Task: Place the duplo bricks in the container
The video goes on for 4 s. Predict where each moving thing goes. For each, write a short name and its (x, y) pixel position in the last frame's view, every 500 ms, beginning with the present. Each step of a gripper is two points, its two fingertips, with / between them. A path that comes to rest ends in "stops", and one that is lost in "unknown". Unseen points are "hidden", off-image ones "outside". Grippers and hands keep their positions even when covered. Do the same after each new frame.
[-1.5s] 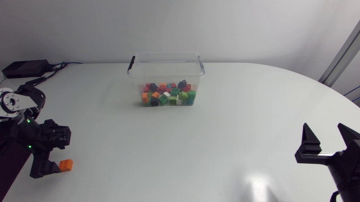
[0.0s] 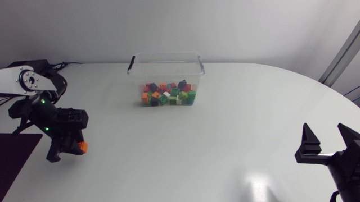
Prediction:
orange duplo brick: (82, 147) (107, 108) (132, 68) (148, 56) (149, 84) (149, 90) stops
robot's left gripper: (84, 149)/(82, 157) (114, 106)/(116, 113) (138, 54)/(142, 58) (146, 48)/(153, 52) (123, 32)/(142, 42) (58, 33)/(84, 45) (35, 66)/(67, 76) (32, 91)/(66, 99) (38, 109)/(71, 114)
robot's right gripper: (298, 127)/(334, 127) (298, 127)/(334, 127) (298, 127)/(334, 127) (298, 127)/(334, 127) (298, 127)/(334, 127) (298, 127)/(334, 127) (298, 127)/(334, 127) (298, 127)/(334, 127) (290, 126)/(323, 126)

